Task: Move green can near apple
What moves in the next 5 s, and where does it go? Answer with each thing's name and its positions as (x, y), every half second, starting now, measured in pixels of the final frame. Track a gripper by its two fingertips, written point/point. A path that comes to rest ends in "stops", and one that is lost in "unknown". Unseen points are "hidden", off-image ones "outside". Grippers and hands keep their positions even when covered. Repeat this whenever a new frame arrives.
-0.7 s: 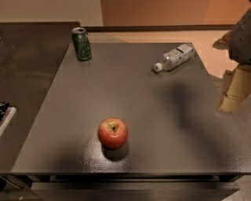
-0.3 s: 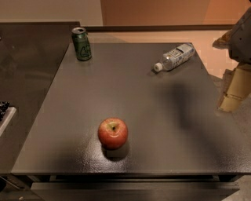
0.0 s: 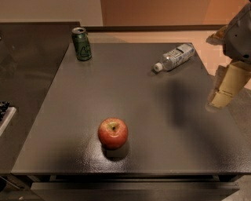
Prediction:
robot gripper: (211, 108)/(208, 40) (182, 94)/(183, 31) (155, 81)/(160, 26) (131, 72)/(140, 25) (112, 67)/(127, 26) (99, 62)/(115, 25) (91, 60)/(108, 26) (84, 60)/(102, 27) (78, 57)/(97, 27) (72, 53)/(91, 26) (72, 49)/(84, 29)

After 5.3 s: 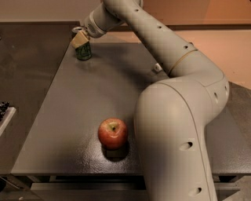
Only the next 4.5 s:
green soda can: (82, 44) (85, 42) (91, 38) (103, 41) (114, 53) (123, 65) (127, 77) (131, 88) (133, 97) (132, 98)
robot gripper: (73, 46)/(79, 34) (76, 42)/(82, 31) (83, 40)/(88, 29) (94, 43)/(100, 31) (106, 55)/(112, 42) (115, 68)/(122, 53) (118, 80)/(126, 63) (122, 92)/(131, 73) (124, 100)/(133, 80) (123, 103)/(133, 82)

